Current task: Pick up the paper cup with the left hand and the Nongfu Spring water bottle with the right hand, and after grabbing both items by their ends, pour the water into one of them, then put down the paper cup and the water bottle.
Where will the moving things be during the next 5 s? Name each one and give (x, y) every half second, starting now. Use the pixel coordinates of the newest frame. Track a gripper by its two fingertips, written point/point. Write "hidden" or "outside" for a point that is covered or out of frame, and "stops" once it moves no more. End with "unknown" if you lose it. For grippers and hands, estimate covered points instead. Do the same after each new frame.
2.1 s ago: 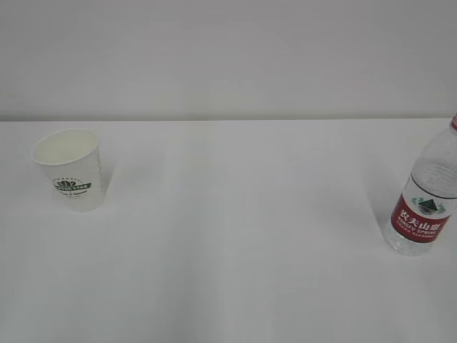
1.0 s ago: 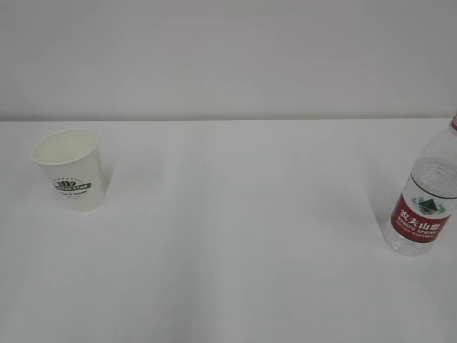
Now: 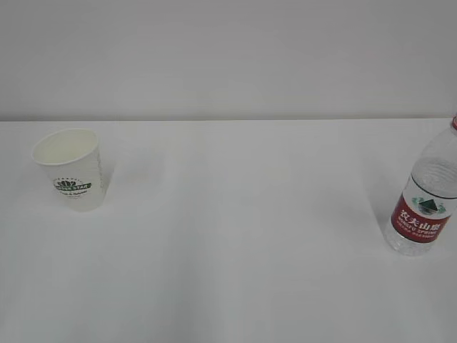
robot's left gripper: outside outside outside outside outside outside outside outside outside outside outside/(25, 215)

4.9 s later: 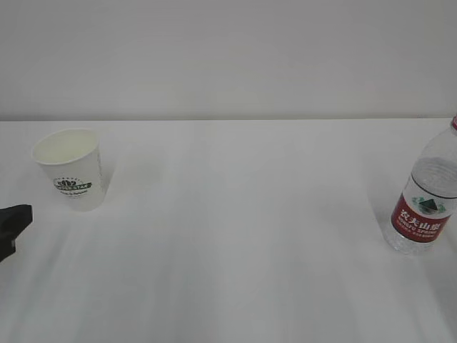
robot's left gripper: outside/(26, 211) outside/(20, 232) outside/(9, 252) outside/(8, 250) outside/(8, 252) outside/(4, 231) outside/(9, 247) (21, 263)/(51, 266) (26, 263)/(51, 265) (37, 227)/(59, 228) (35, 220)/(57, 222)
robot's right gripper: outside (447, 207)/outside (425, 233)/outside (432, 232)/outside (430, 225)/outside (437, 237)/outside (438, 237)/outside (429, 241)/outside (427, 242)/outside (432, 241)/outside (426, 227)/outside

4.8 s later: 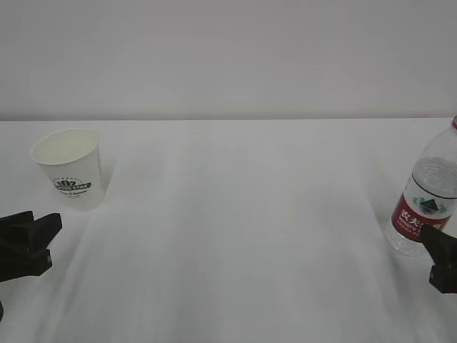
clear water bottle with red label: (428, 186) (428, 186) (428, 186) (428, 186) (428, 186) (428, 186) (428, 186) (428, 185) (428, 184) (424, 175) (413, 165)
robot's left gripper: (35, 221)/(57, 222) (24, 219)/(47, 219) (23, 219)/(49, 219) (16, 219)/(43, 218) (10, 219)/(49, 217) (5, 219)/(52, 217) (1, 219)/(43, 216) (8, 216)/(49, 220) stops
robot's right gripper: (426, 236)/outside (426, 226)/outside (421, 229)/outside (417, 236)/outside (417, 236)/outside (412, 225)/(454, 220) (415, 224)/outside (414, 213)/(456, 207) (410, 215)/(453, 210) (402, 195)/(444, 192) (383, 187)/(421, 181)

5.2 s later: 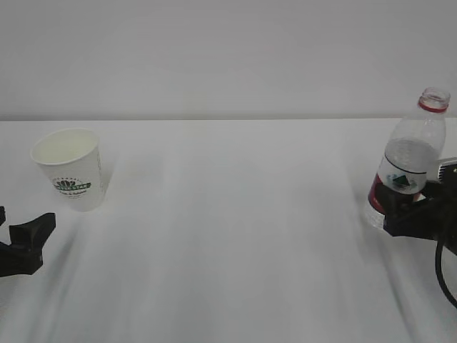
clear water bottle with red label: (406, 162) (396, 162) (388, 163) (388, 163) (388, 163) (389, 161) (386, 161) (392, 142) (397, 133) (394, 141) (391, 143)
robot's left gripper: (8, 216)/(50, 220) (9, 216)/(50, 220) (9, 216)/(51, 221) (16, 216)/(56, 222) (17, 216)/(57, 223) (17, 216)/(57, 223) (17, 216)/(57, 223) (18, 216)/(56, 222) (19, 216)/(56, 223) (24, 214)/(63, 221) (24, 196)/(65, 202)
robot's right gripper: (378, 194)/(416, 186) (370, 198)/(406, 187) (364, 201)/(399, 188) (362, 202)/(401, 190) (360, 186)/(398, 178) (357, 166)/(393, 159) (356, 168)/(385, 161) (354, 154)/(383, 144) (362, 145)/(393, 131) (360, 152)/(390, 138) (355, 156)/(383, 142)

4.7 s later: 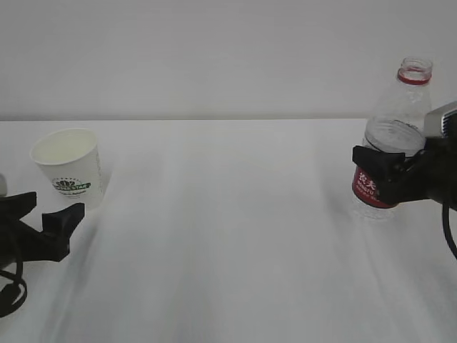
white paper cup: (71, 170) (71, 170) (71, 170) (71, 170) (71, 170) (72, 168) (76, 163) (84, 159) (93, 158) (98, 159) (104, 156)
clear water bottle with red label: (391, 142) (390, 143) (389, 144) (387, 145) (386, 146) (386, 146) (386, 146) (383, 148) (380, 151) stops
robot's left gripper: (39, 201)/(80, 210) (21, 183)/(55, 188) (32, 189)/(58, 198) (33, 188)/(57, 198) (28, 184)/(58, 196) (56, 184)/(85, 197) (56, 169)/(86, 180) (73, 164)/(102, 175) (81, 164)/(111, 176) (91, 178)/(121, 187) (103, 158)/(132, 168)
robot's right gripper: (356, 154)/(385, 141) (355, 156)/(383, 142) (354, 156)/(383, 143) (353, 157)/(381, 143) (351, 159)/(379, 145) (351, 159)/(379, 145) (351, 159)/(379, 145) (349, 161)/(376, 146) (347, 163)/(374, 148) (344, 166)/(370, 152) (344, 166)/(369, 152)

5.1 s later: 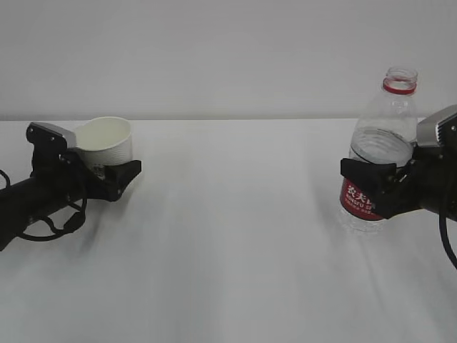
white paper cup: (106, 154) (108, 154) (110, 165) (93, 172) (78, 177) (67, 178) (55, 179) (76, 195) (98, 210) (119, 226) (169, 219)
robot's left gripper: (107, 154)/(136, 165) (110, 154)/(135, 163) (115, 164)/(139, 175) (96, 165)/(121, 176) (84, 178)/(111, 190) (70, 171)/(99, 184) (70, 173)/(99, 191) (86, 184)/(111, 208) (106, 200)/(126, 230) (143, 219)/(159, 256) (194, 204)/(209, 241)
robot's right gripper: (343, 167)/(369, 152) (344, 167)/(369, 153) (345, 172)/(371, 158) (345, 172)/(371, 158) (345, 171)/(371, 156) (343, 170)/(369, 156) (340, 171)/(366, 156) (340, 171)/(365, 156) (340, 172)/(364, 157) (339, 174)/(363, 157) (337, 173)/(361, 156)

